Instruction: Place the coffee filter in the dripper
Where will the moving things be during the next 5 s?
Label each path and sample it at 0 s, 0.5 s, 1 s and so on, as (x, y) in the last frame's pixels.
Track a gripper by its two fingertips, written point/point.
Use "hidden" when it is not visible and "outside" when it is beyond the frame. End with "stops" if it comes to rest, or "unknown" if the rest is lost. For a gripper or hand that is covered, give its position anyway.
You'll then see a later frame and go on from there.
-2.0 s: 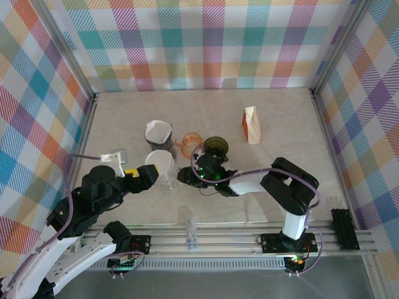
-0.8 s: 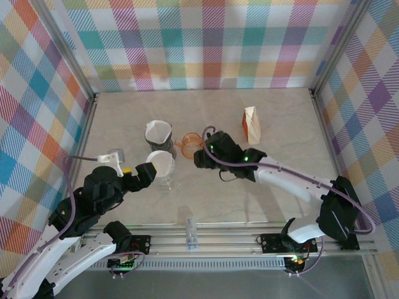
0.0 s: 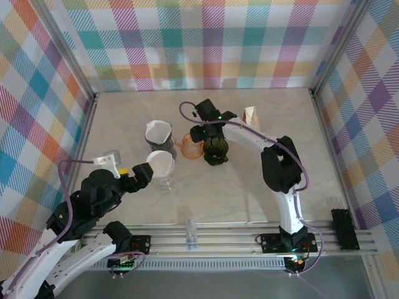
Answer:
orange glass carafe: (192, 146) (192, 146) (190, 144) (187, 140) (193, 141) (212, 168) (217, 189) stops
dark green dripper: (216, 150) (216, 150) (216, 150) (216, 150) (216, 150) (216, 150) (216, 150) (216, 150) (216, 150) (218, 151) (219, 158)
robot's right gripper: (196, 136)/(206, 132) (194, 134)/(203, 131) (194, 136)/(200, 133) (196, 134)/(197, 134) (204, 121)/(204, 121) (228, 161)/(228, 161) (227, 180)/(228, 180) (219, 177)/(232, 173) (221, 141)/(232, 142) (225, 142)/(225, 142) (235, 148)/(235, 148)

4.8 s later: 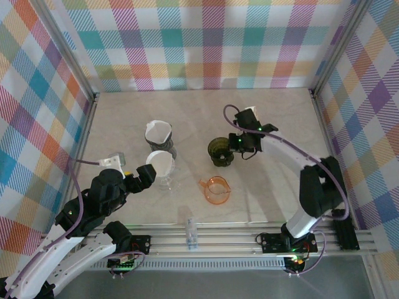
dark green dripper: (221, 151) (218, 166) (218, 173) (218, 178) stops
white paper coffee filter: (251, 121) (251, 121) (251, 121) (251, 121) (251, 121) (251, 121) (251, 121) (252, 122) (251, 127) (244, 145) (231, 172)
robot's left gripper: (130, 172)/(151, 166) (130, 172)/(151, 166) (130, 172)/(151, 166) (130, 173)/(151, 166) (134, 168)/(156, 162) (136, 167)/(158, 161) (137, 167)/(160, 161) (137, 167)/(160, 161) (137, 167)/(159, 161) (135, 164)/(157, 159) (141, 165)/(162, 162)
robot's right gripper: (231, 146)/(232, 146) (229, 159)/(230, 159) (228, 172)/(229, 172) (226, 170)/(241, 169) (243, 130)/(253, 131) (251, 123)/(258, 122) (251, 123)/(257, 123) (254, 123)/(254, 123) (259, 124)/(260, 124) (247, 144)/(248, 144) (237, 168)/(238, 168)

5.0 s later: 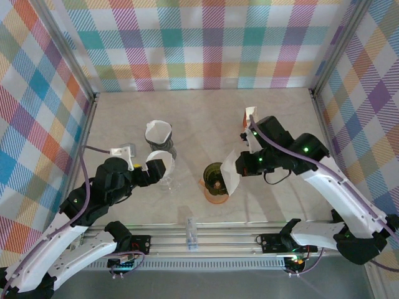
white paper coffee filter: (231, 172) (226, 176) (224, 175) (222, 175) (220, 174) (219, 173) stops
robot's left gripper: (141, 166)/(162, 162) (147, 167)/(167, 164) (151, 168)/(170, 165) (158, 168)/(177, 166) (172, 169)/(187, 167) (181, 170)/(196, 168) (188, 170)/(202, 168) (194, 175)/(205, 174) (197, 177)/(205, 176) stops
robot's right gripper: (237, 168)/(238, 168) (230, 169)/(231, 169) (229, 166)/(230, 166) (222, 164)/(231, 163) (221, 166)/(231, 165) (222, 164)/(222, 163) (219, 169)/(220, 169) (218, 168)/(220, 168) (216, 168)/(225, 165) (227, 169)/(233, 168) (223, 171)/(236, 167)

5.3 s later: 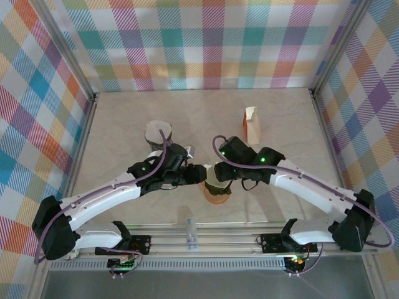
robot's right gripper: (220, 171)/(237, 166) (218, 176)/(234, 171) (218, 179)/(234, 174) (218, 179)/(234, 175) (218, 178)/(234, 174) (218, 172)/(235, 168) (218, 177)/(235, 173) (219, 175)/(235, 171) (219, 179)/(235, 175) (222, 168)/(240, 165) (228, 165)/(246, 162)

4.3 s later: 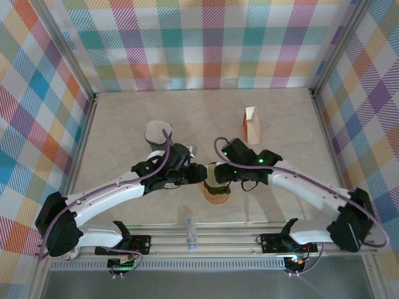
clear carafe with lined clear dripper: (161, 169) (161, 169) (161, 169) (161, 169) (161, 169) (161, 169) (163, 169) (165, 169) (175, 169) (181, 169) (181, 169)
robot's left gripper: (201, 175)/(207, 174) (201, 175)/(207, 174) (198, 174)/(208, 173) (191, 166)/(205, 165) (137, 158)/(146, 152) (141, 184)/(141, 184) (151, 182)/(151, 182) (156, 180)/(156, 180) (167, 182)/(168, 182) (168, 178)/(168, 178) (146, 169)/(146, 168)
robot's right gripper: (219, 175)/(236, 171) (225, 166)/(243, 164) (230, 165)/(248, 162) (232, 165)/(250, 162) (234, 169)/(252, 167) (237, 169)/(255, 167) (237, 169)/(255, 167) (236, 169)/(254, 167) stops

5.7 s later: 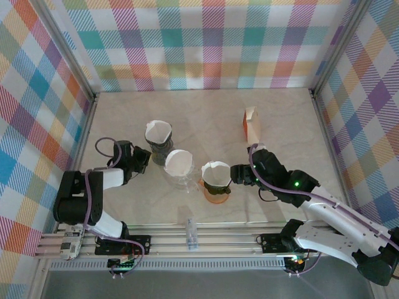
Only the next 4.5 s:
grey carafe with lined grey dripper: (160, 141) (178, 139) (185, 140) stops
robot's left gripper: (151, 155)/(151, 154) (170, 146)/(170, 146) (171, 142)/(172, 141) (136, 134)/(151, 119) (121, 146)/(143, 140) (119, 148)/(141, 144) stops
robot's right gripper: (234, 169)/(252, 168) (234, 170)/(251, 168) (235, 169)/(253, 167) (240, 157)/(265, 156) (249, 155)/(275, 155) (254, 158)/(280, 159) (255, 161)/(281, 161) (271, 148)/(296, 152) (273, 145)/(295, 148) (268, 144)/(288, 145)

